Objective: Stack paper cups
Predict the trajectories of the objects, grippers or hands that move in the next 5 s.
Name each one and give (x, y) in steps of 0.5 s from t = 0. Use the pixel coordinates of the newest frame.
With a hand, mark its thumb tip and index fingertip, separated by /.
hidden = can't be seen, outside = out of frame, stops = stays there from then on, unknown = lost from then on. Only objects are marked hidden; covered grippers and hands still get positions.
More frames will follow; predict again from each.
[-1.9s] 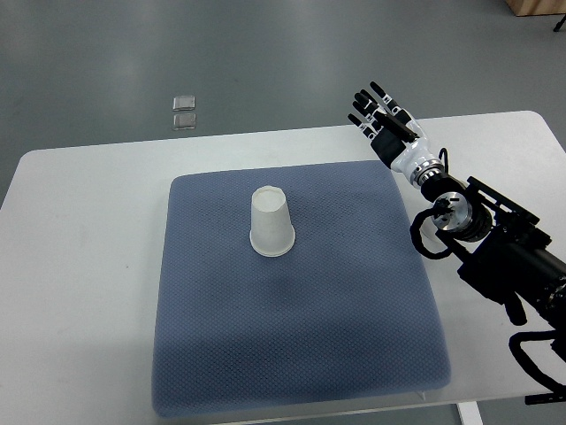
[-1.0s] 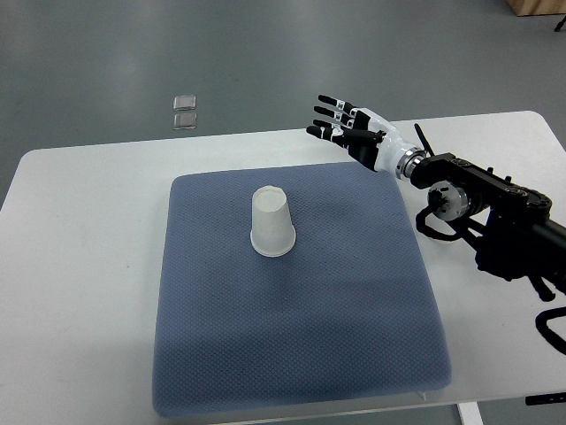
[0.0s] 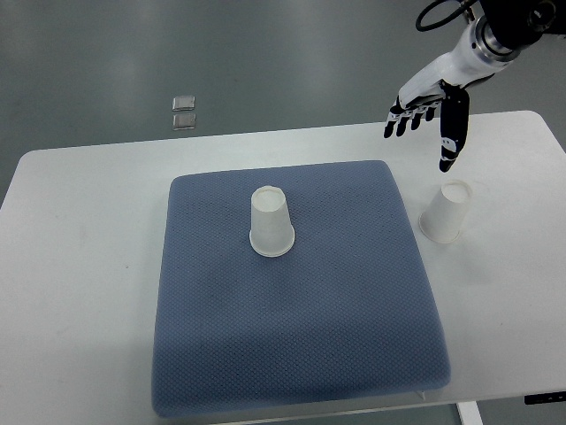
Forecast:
white paper cup: (445, 212) (445, 212) (445, 212) (445, 212) (445, 212) (445, 212) (445, 212) (444, 211) (452, 126) (460, 42) (391, 57)
black and white robot hand: (444, 169)/(386, 136) (469, 169)/(408, 135) (469, 185)/(425, 147) (467, 201)/(433, 159) (463, 217)/(438, 173) (461, 219)/(439, 179) (459, 217)/(439, 184) (456, 214)/(440, 187) (471, 127)/(446, 97) (485, 40)/(452, 8) (414, 57)/(380, 26)

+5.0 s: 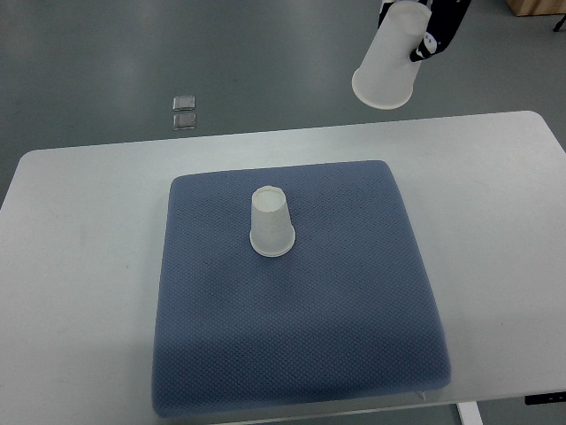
white paper cup: (391, 57) (287, 124) (273, 157) (269, 165) (264, 172) (267, 178) (269, 182) (271, 216) stops
black and white robot hand: (413, 58)/(379, 26) (304, 126)/(272, 93) (288, 159)/(257, 128) (283, 166)/(254, 135) (279, 174)/(250, 143) (282, 181)/(254, 150) (284, 186)/(256, 155) (290, 191)/(257, 151) (256, 174)/(234, 127) (295, 34)/(314, 7) (339, 66)/(353, 50)

